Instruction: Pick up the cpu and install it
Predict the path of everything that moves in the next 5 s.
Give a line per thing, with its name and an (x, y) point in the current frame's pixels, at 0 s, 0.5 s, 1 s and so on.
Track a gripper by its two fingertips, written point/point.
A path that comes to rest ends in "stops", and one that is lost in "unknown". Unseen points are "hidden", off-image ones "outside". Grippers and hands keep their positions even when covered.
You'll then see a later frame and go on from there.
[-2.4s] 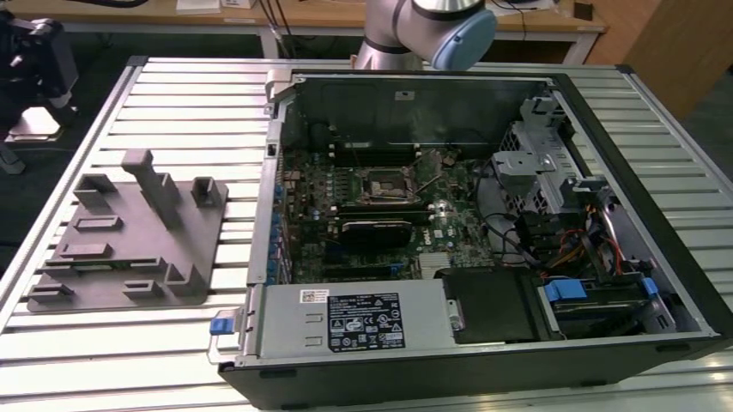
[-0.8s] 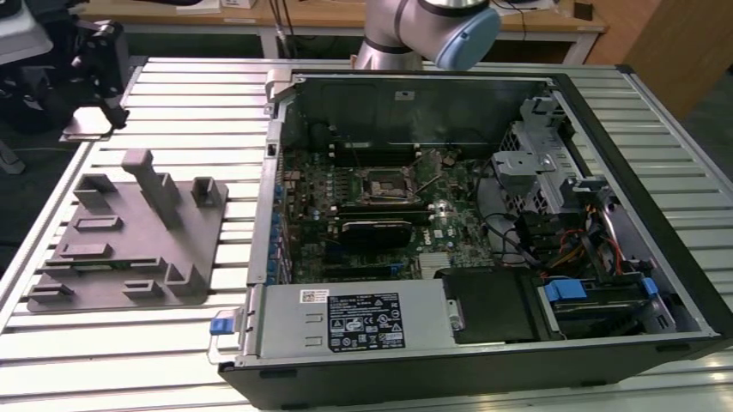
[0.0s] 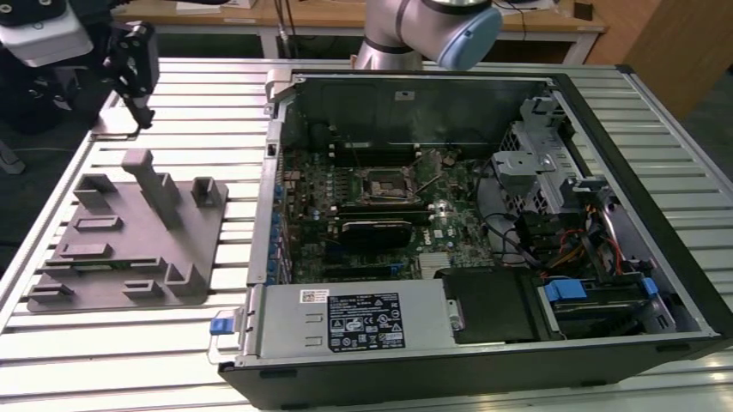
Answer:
silver square CPU: (117, 124) (134, 124) (152, 124) (171, 124) (189, 124) (207, 123) (226, 123) (244, 122) (263, 122) (281, 122) (299, 121)
gripper: (144, 124)/(100, 126) (161, 124)/(117, 126) (179, 124)/(135, 125) (198, 124)/(154, 125) (216, 124)/(172, 125) (233, 124)/(190, 125) (251, 123)/(209, 125) (269, 123)/(227, 125) (287, 123)/(245, 124) (305, 123)/(263, 124) (321, 123)/(280, 124)

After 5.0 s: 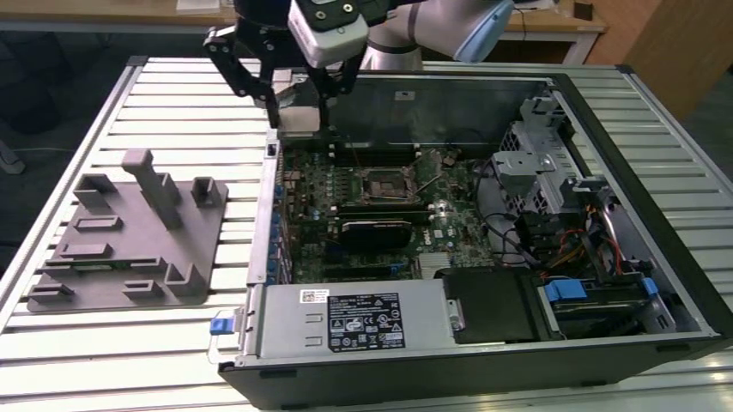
silver square CPU: (299, 121) (311, 121) (323, 121) (335, 121) (346, 122) (350, 124) (353, 126) (356, 127) (359, 128) (362, 130) (364, 132)
gripper: (321, 123)/(280, 124) (336, 123)/(295, 124) (349, 122)/(308, 123) (358, 121)/(317, 122) (365, 123)/(325, 124) (368, 125)/(329, 126) (371, 126)/(333, 128) (374, 128)/(336, 129) (376, 129)/(339, 130) (378, 130)/(342, 132) (380, 133)/(344, 134)

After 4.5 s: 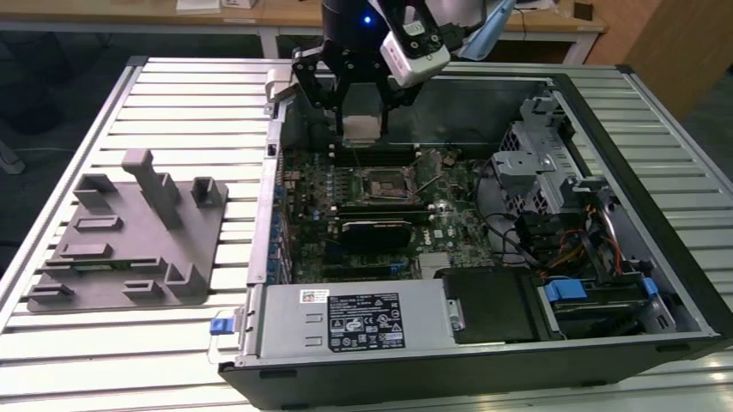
silver square CPU: (362, 130) (364, 132) (366, 134) (370, 134) (373, 133) (377, 132) (380, 131) (384, 131) (388, 131) stops
gripper: (378, 130)/(342, 132) (380, 133)/(344, 134) (383, 134)/(347, 135) (386, 134)/(351, 135) (389, 133)/(355, 134) (392, 132)/(358, 133) (396, 131)/(362, 132) (399, 131)/(366, 132) (402, 131)/(370, 132) stops

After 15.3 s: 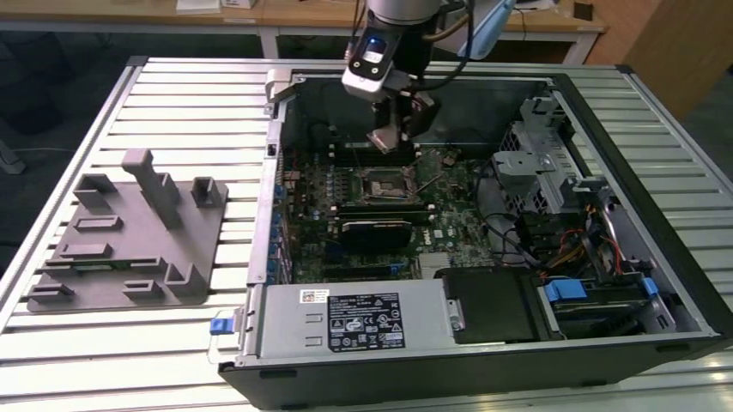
silver square CPU: (387, 138) (387, 139) (386, 139) (386, 140) (386, 141) (386, 144) (385, 147) (385, 151) (385, 154) (385, 158) (386, 161)
gripper: (400, 149)/(383, 131) (399, 150)/(384, 131) (398, 150)/(384, 131) (397, 151)/(385, 131) (395, 154)/(386, 133) (393, 157)/(387, 136) (392, 161)/(387, 140) (391, 165)/(386, 144) (391, 169)/(386, 148) stops

